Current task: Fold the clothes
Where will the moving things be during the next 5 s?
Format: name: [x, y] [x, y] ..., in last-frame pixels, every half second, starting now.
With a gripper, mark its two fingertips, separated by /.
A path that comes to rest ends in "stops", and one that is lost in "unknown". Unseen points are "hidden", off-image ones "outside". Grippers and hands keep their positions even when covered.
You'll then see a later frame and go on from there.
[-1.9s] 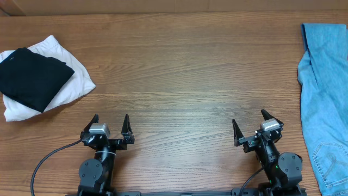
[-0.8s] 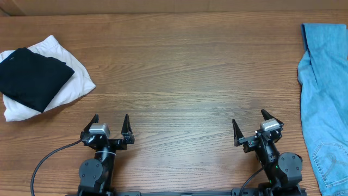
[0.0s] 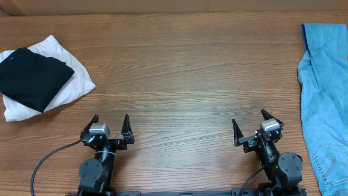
blue jeans: [328, 106] [328, 106] [328, 106] [328, 106] [328, 106] [328, 106] [328, 106] [328, 106] [328, 106] [328, 106] [321, 101]
robot's left gripper: [98, 115]/[126, 114] [98, 115]/[126, 114] [99, 116]/[127, 116] [90, 111]/[122, 110] [94, 101]/[126, 100] stops
robot's right gripper: [234, 120]/[261, 111] [234, 120]/[261, 111] [237, 118]/[263, 113] [245, 106]/[274, 106] [248, 102]/[275, 110] [300, 123]/[313, 150] [297, 118]/[314, 139] [301, 120]/[312, 132] [301, 119]/[314, 132] [301, 119]/[308, 125] [293, 115]/[293, 115]

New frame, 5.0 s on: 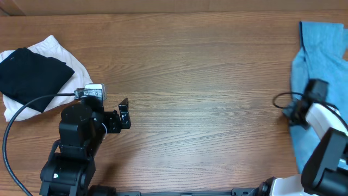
blue jeans: [321, 101] [254, 91] [236, 88] [229, 86] [230, 85] [215, 77] [139, 64] [144, 70] [158, 91] [171, 101] [164, 109]
robot's left gripper: [95, 101]/[126, 100] [95, 99]/[126, 98] [98, 99]/[129, 99] [136, 111]/[156, 109] [158, 131]/[168, 129] [126, 87]/[126, 87] [99, 63]/[99, 63] [105, 52]/[105, 52] [129, 76]/[130, 76] [142, 40]/[142, 40] [152, 50]/[153, 51]
robot's right gripper: [293, 115]/[293, 115] [226, 55]/[228, 56] [244, 57]/[268, 66] [277, 72]/[302, 88] [280, 73]/[305, 89] [280, 74]/[304, 90] [278, 74]/[303, 89] [261, 75]/[285, 86] [248, 68]/[272, 74] [224, 69]/[245, 69] [204, 61]/[224, 55]

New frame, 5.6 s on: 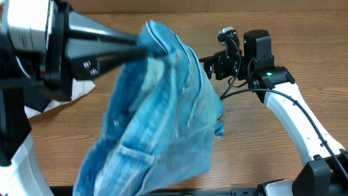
blue jeans: [156, 120] [173, 106] [191, 92] [209, 78] [187, 74] [164, 70] [141, 66] [157, 57] [179, 72] [203, 93] [206, 97]
robot's left gripper: [141, 43]/[141, 44] outside outside outside [189, 20]/[189, 20] [132, 20]/[132, 20] [128, 11]/[128, 11] outside [251, 63]/[251, 63] [220, 98]/[220, 98] [184, 89]/[184, 89]
robot's right gripper: [196, 64]/[215, 56] [238, 64]/[263, 71] [324, 66]/[341, 90] [305, 62]/[325, 81] [303, 63]/[323, 81] [248, 71]/[269, 78] [209, 79]/[226, 81] [229, 72]/[249, 79] [314, 63]/[333, 83] [285, 59]/[307, 71] [244, 73]/[266, 78]

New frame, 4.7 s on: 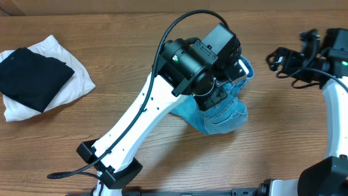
blue jeans: [212, 101] [199, 94] [192, 91] [190, 92] [186, 91] [188, 59] [209, 44] [185, 65] [162, 80] stops
robot's left gripper: [210, 95]/[210, 95] [169, 81]/[169, 81] [164, 83]/[164, 83] [156, 77]/[156, 77] [150, 73]/[150, 73] [123, 30]/[123, 30] outside [81, 35]/[83, 35] [81, 35]/[82, 35] [83, 36]/[84, 36] [84, 36]/[86, 36]
robot's right gripper: [263, 61]/[286, 68] [239, 78]/[260, 85] [206, 93]/[225, 93] [210, 103]/[227, 104] [211, 102]/[212, 102] [234, 55]/[234, 55] [327, 3]/[327, 3] [302, 65]/[305, 67] [294, 74]/[302, 79] [271, 85]/[278, 90] [271, 67]/[278, 72]

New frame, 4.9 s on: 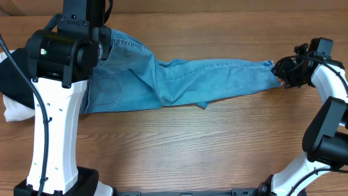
blue jeans: [162, 79] [162, 79] [162, 79] [162, 79] [168, 63] [189, 39] [182, 39] [177, 43] [182, 54] [183, 75] [191, 85]
robot's left gripper: [84, 36]/[86, 36] [85, 36]/[86, 36] [85, 36]/[86, 36] [85, 36]/[86, 36] [71, 10]/[71, 10] outside outside outside [72, 11]/[72, 11] [81, 60]/[81, 60] [96, 57]/[96, 57]
robot's right gripper: [271, 70]/[279, 75] [269, 66]/[276, 71] [269, 68]/[276, 72] [272, 69]/[272, 69] [289, 56]/[289, 56] outside outside [343, 9]/[343, 9] outside outside outside

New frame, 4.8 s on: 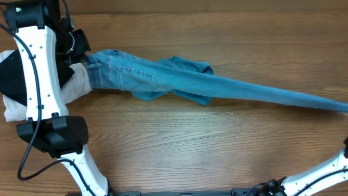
blue jeans: [185, 81] [199, 91] [199, 91] [200, 91] [200, 91] [211, 76] [219, 65] [216, 67] [213, 69] [210, 77] [207, 82]
robot's left gripper: [87, 60]/[87, 60] [99, 60]/[99, 60] [103, 59]/[103, 59] [107, 61]/[107, 61] [107, 61]/[107, 61] [107, 61]/[107, 61] [108, 61]/[108, 61] [107, 59]/[107, 59] [116, 69]/[117, 69] [118, 115]/[118, 115] [105, 143]/[121, 141]
robot's right gripper: outside outside [344, 64]/[346, 70] [240, 61]/[246, 65] [211, 83]/[221, 85] [241, 52]/[241, 52] [305, 34]/[317, 41] [288, 57]/[299, 63] [300, 57]/[311, 63] [319, 46]/[332, 54] [320, 45]/[333, 54]

